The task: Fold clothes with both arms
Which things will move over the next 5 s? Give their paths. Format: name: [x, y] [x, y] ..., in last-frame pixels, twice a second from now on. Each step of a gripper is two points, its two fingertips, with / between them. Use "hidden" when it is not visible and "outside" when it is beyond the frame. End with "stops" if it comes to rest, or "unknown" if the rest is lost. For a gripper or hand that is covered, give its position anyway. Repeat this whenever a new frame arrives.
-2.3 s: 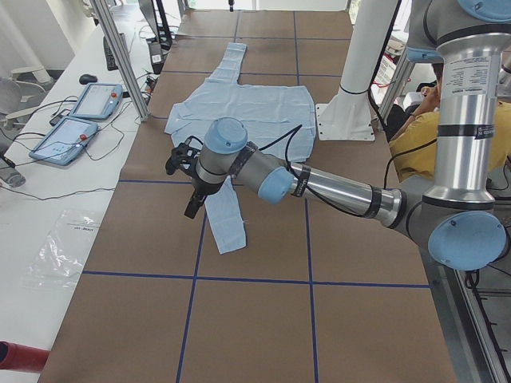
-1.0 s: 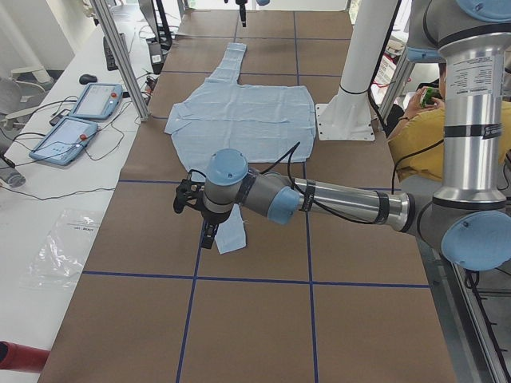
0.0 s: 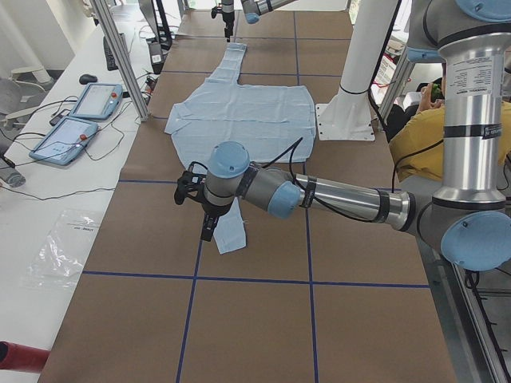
robot's left gripper: [206, 236]/[215, 210] [206, 234]/[215, 208] [206, 231]/[215, 205] [205, 229]/[215, 203] [205, 226]/[215, 200] [206, 220]/[216, 195] [208, 215]/[218, 190] [209, 213]/[219, 188] [196, 216]/[206, 192] [199, 236]/[205, 215] [209, 254]/[212, 235]
robot's right gripper: [229, 44]/[231, 37] [227, 46]/[230, 40] [228, 48]/[231, 42] [230, 47]/[232, 44] [229, 46]/[229, 46] [222, 54]/[222, 54] [212, 75]/[213, 75] [201, 104]/[201, 104] [206, 122]/[213, 119] [207, 117]/[220, 114] [208, 105]/[221, 102]

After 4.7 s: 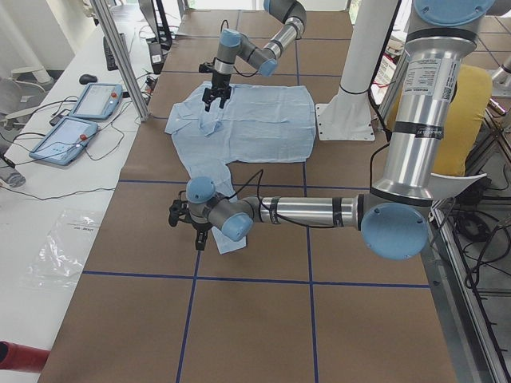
light blue shirt: [237, 132] [237, 132] [237, 132] [237, 132] [237, 129] [238, 127] [239, 124] stops
robot's left gripper: [202, 246]/[207, 225] [211, 254]/[214, 235] [218, 250]/[220, 235] [222, 241]/[222, 239] [220, 210]/[220, 209] [215, 152]/[215, 151] [218, 108]/[218, 108] [223, 90]/[223, 86] [231, 85]/[228, 69] [236, 100]/[233, 81] [233, 108]/[230, 89]
robot's right gripper: [207, 112]/[221, 109] [208, 104]/[221, 101] [207, 102]/[219, 99] [206, 101]/[219, 98] [207, 96]/[220, 94] [211, 75]/[221, 72] [214, 63]/[223, 59] [218, 62]/[226, 58] [229, 74]/[237, 70] [264, 86]/[272, 80] [289, 95]/[298, 88]

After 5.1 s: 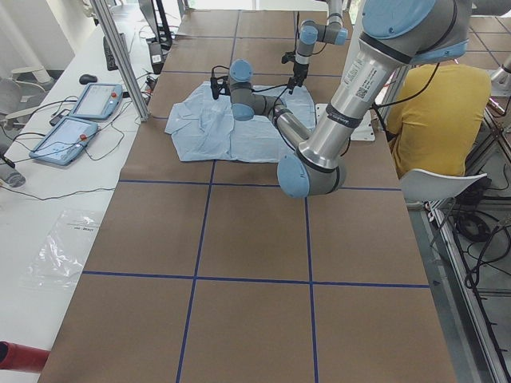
robot's left gripper: [233, 108]/[230, 89] [233, 108]/[230, 90] [233, 109]/[230, 90] [233, 109]/[230, 91] [235, 116]/[232, 98] [264, 138]/[260, 121] [293, 158]/[288, 144] [304, 162]/[298, 149] [304, 158]/[303, 155] [305, 142]/[305, 142] [268, 121]/[268, 121]
robot's right gripper: [291, 95]/[299, 88] [294, 93]/[302, 87] [295, 91]/[302, 85] [299, 90]/[300, 89] [301, 89]/[301, 89] [299, 86]/[299, 86] [299, 86]/[299, 86] [299, 86]/[299, 86] [299, 86]/[299, 86] [298, 82]/[298, 82] [276, 71]/[276, 71]

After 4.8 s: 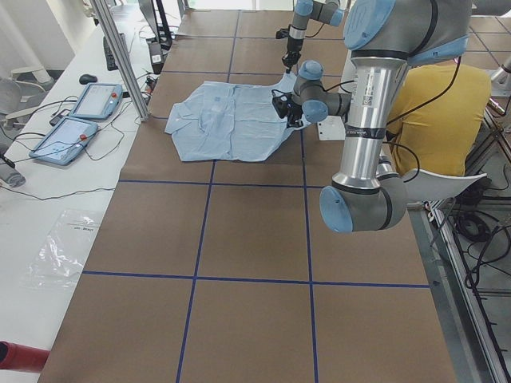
light blue shirt: [235, 119] [223, 120] [214, 120] [210, 119] [210, 119] [209, 120] [209, 120] [209, 120] [209, 120] [212, 118] [217, 115]
robot's left gripper: [288, 128]/[288, 128] [240, 119]/[240, 119] [199, 128]/[198, 128] [175, 140]/[175, 140] [174, 147]/[173, 147] [174, 153]/[174, 150] [175, 157]/[174, 142] [175, 156]/[174, 141] [176, 157]/[174, 142] [180, 155]/[179, 140] [202, 160]/[200, 144]
robot's right gripper: [288, 75]/[288, 75] [253, 67]/[253, 67] [220, 63]/[220, 63] [203, 73]/[203, 73] [201, 79]/[201, 79] [200, 79]/[206, 77] [224, 77]/[235, 73] [233, 84]/[244, 79] [233, 85]/[240, 82] [239, 83]/[239, 83] [248, 76]/[248, 76]

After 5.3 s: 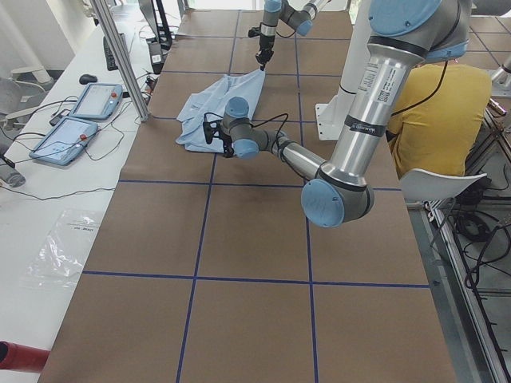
light blue shirt: [220, 113] [239, 109] [256, 105] [259, 105] [258, 105] [257, 105] [253, 107] [245, 111] [238, 115] [234, 117] [234, 117]
robot's left gripper: [224, 156]/[221, 140] [245, 147]/[239, 131] [247, 142]/[242, 128] [247, 141]/[242, 129] [248, 143]/[243, 133] [246, 138]/[246, 138] [216, 134]/[216, 134] [184, 128]/[184, 128] [186, 122]/[184, 114] [201, 123]/[200, 104] [212, 117]/[210, 98]
robot's right gripper: [261, 72]/[262, 72] [292, 74]/[292, 74] [311, 77]/[311, 77] [313, 79]/[317, 76] [296, 74]/[306, 68] [287, 71]/[298, 65] [284, 69]/[295, 64] [268, 74]/[280, 70] [256, 83]/[267, 80] [270, 98]/[273, 89] [282, 105]/[277, 94]

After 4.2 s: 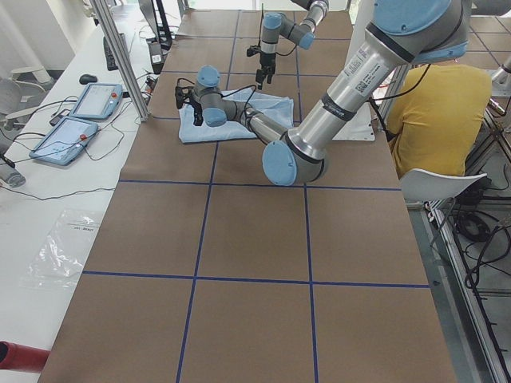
robot's left gripper: [195, 124]/[194, 108] [206, 120]/[205, 101] [219, 115]/[217, 96] [224, 111]/[221, 93] [226, 108]/[223, 89] [230, 108]/[226, 89] [232, 108]/[228, 89] stops
robot's right gripper: [260, 90]/[268, 85] [278, 102]/[276, 92] [282, 106]/[276, 94] [271, 96]/[265, 84] [275, 82]/[269, 71] [277, 92]/[280, 81] [278, 101]/[289, 97] [279, 102]/[292, 100] [280, 103]/[293, 101] [281, 104]/[291, 102] [283, 103]/[285, 103]

